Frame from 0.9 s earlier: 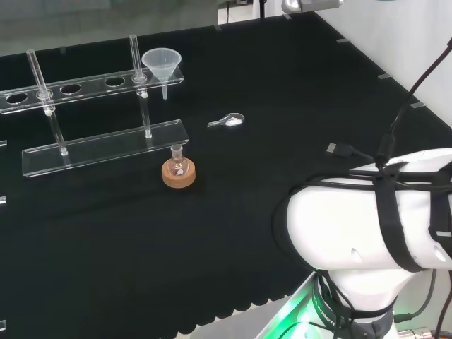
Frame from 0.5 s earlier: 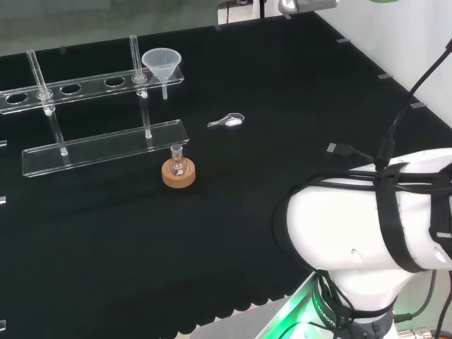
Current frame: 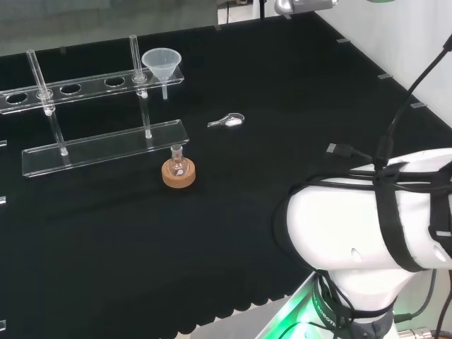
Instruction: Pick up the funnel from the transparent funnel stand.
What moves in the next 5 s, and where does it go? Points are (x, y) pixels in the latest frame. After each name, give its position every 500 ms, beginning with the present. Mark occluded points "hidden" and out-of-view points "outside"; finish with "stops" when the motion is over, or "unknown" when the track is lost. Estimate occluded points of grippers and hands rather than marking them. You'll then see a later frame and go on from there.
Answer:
robot's hand: outside outside outside outside (148, 19) (142, 21) (140, 46) (141, 50) (139, 57) (141, 58) (145, 58)

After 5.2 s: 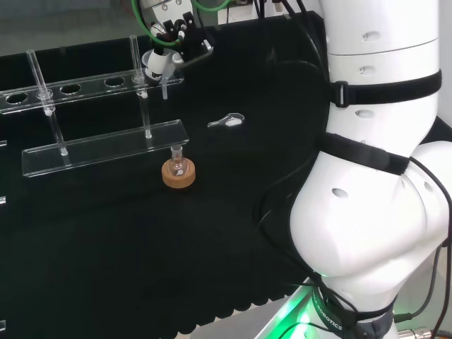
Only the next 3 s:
translucent plastic funnel: (162, 66) (162, 66) (161, 64) (161, 53) (163, 38) (165, 26) (172, 30)
robot's hand: (146, 61) (146, 59) (155, 63) (155, 51) (158, 36) (160, 22) (171, 34)

